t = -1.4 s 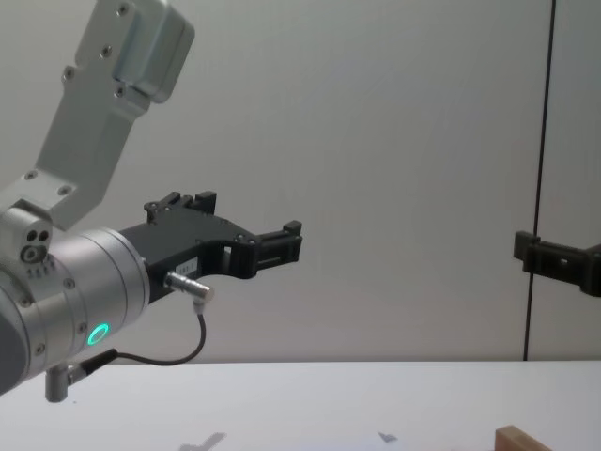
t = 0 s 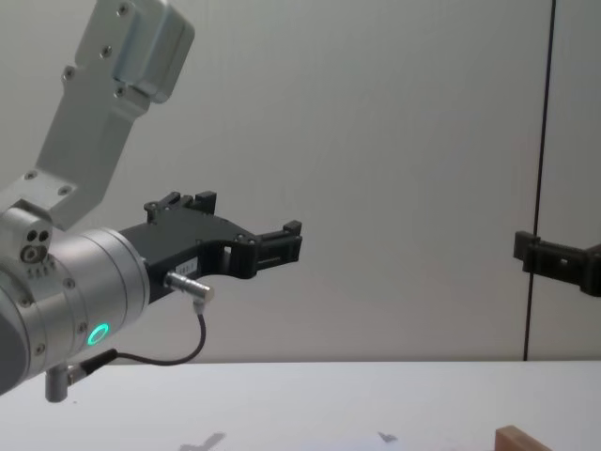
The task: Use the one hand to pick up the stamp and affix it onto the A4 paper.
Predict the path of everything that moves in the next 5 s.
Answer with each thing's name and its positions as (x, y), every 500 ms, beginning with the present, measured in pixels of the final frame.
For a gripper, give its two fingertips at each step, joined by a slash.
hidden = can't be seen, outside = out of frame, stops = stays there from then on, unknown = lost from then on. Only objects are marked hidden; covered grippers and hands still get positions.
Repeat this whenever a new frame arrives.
wooden block stamp: (523, 449) (523, 449) (523, 449) (523, 449) (523, 449) (523, 449) (509, 438) (496, 424) (457, 398) (373, 422) (320, 449)
right gripper: (519, 245)/(599, 224) (525, 255)/(599, 233) (536, 301)/(599, 277) (525, 381)/(599, 356) (497, 432)/(580, 406) (485, 449)/(558, 436) (481, 437)/(538, 424) (478, 424)/(518, 412) (446, 396)/(476, 386) (363, 420)/(391, 411) (311, 449)/(339, 443)

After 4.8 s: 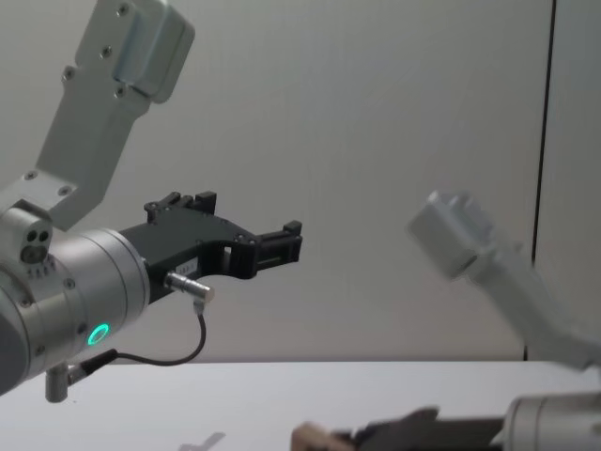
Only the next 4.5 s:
wooden block stamp: (320, 449) hidden hidden (311, 376) (407, 354) (461, 394) (516, 434) (524, 445) (521, 449) (521, 449)
right gripper: (311, 449)/(339, 443) outside outside (301, 381)/(332, 372) (395, 361)/(431, 350) (450, 402)/(486, 390) (505, 443)/(540, 429) (505, 449)/(542, 436) (492, 449)/(531, 434) (482, 449)/(541, 428)

